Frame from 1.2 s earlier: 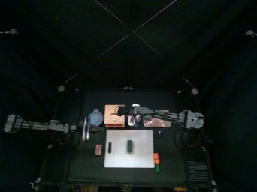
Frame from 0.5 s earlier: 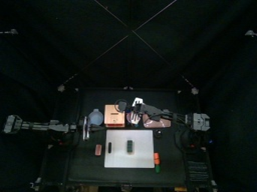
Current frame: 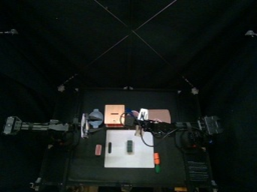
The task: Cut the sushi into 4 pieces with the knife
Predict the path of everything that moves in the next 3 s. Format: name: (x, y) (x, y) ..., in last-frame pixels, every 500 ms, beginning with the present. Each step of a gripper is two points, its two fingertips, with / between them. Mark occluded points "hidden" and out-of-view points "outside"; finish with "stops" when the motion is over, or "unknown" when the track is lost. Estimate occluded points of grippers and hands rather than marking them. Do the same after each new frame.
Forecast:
red plastic knife: (129, 125) (135, 128) (133, 129) (131, 130) stops
left gripper: (102, 119)/(103, 128) (103, 117)/(104, 125) (110, 120)/(110, 128) (116, 122)/(116, 131) (121, 125)/(122, 134) stops
right gripper: (131, 124)/(131, 125) (137, 128)/(137, 129) (137, 129)/(137, 130) stops

